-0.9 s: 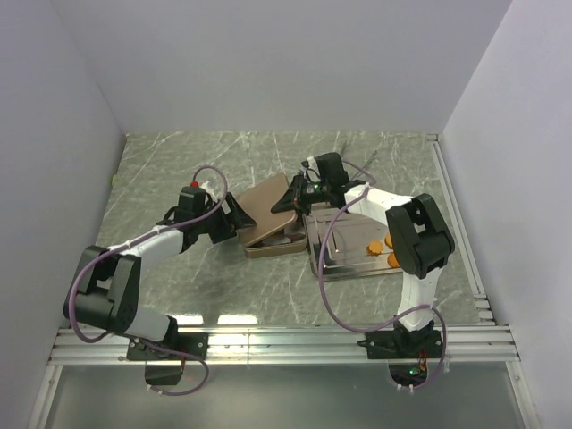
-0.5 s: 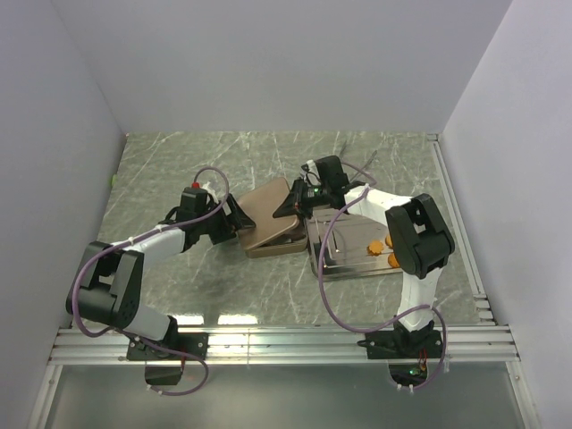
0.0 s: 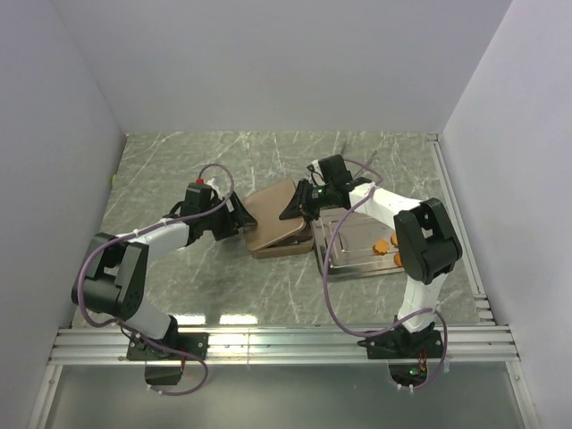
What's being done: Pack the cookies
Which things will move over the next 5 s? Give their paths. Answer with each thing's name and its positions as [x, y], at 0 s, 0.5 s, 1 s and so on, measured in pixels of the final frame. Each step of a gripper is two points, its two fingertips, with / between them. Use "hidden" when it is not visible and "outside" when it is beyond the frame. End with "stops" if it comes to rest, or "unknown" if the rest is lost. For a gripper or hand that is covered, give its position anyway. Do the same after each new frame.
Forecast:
brown square tin lid: [273, 214] [282, 218] [290, 221] [292, 222] stops
brown cookie tin base: [279, 228] [284, 228] [292, 228] stops
silver metal tray: [372, 239] [376, 239] [384, 238] stops
round orange cookie: [381, 248] [385, 247] [393, 247] stops
round orange cookie: [399, 240] [403, 240] [410, 240] [412, 240] [412, 240] hidden hidden [413, 240] stops
round orange cookie: [401, 259] [406, 259] [412, 259] [414, 259] [414, 259] hidden hidden [415, 259] stops
robot's left gripper: [238, 232]/[256, 222] [245, 230]/[264, 222] [247, 229]/[266, 222] [252, 227]/[272, 220] [255, 220]/[277, 214] [261, 219]/[284, 214] [262, 220]/[287, 216] [263, 221]/[288, 218] [264, 222]/[288, 218] [262, 219]/[287, 215] [216, 178]/[247, 170]
robot's right gripper: [281, 218]/[284, 220] [294, 223]/[307, 229] [320, 225]/[335, 230] [338, 212]/[346, 217] [338, 221]/[338, 221] [324, 231]/[324, 231] [329, 228]/[329, 228] [320, 200]/[320, 200] [315, 229]/[315, 229] [317, 203]/[317, 203] [316, 184]/[334, 185]

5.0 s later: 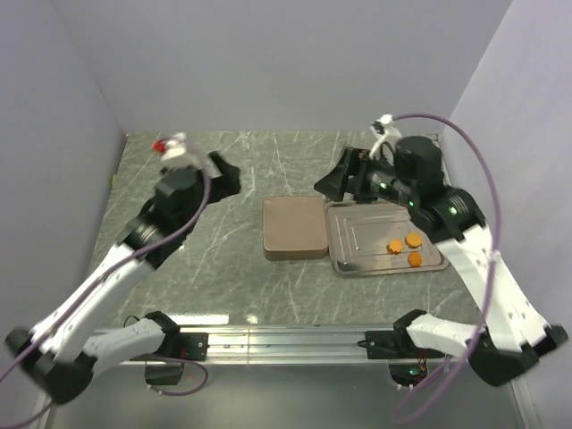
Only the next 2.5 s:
robot's left gripper: [208, 178]/[239, 169] [170, 221]/[201, 210] [152, 232]/[181, 219] [155, 211]/[184, 202] [158, 207]/[187, 199] [158, 207]/[187, 199]
robot's right gripper: [317, 184]/[340, 185] [349, 214]/[374, 214] [351, 212]/[377, 210] [357, 214]/[386, 213] [388, 215]/[416, 226] [382, 209]/[410, 216]

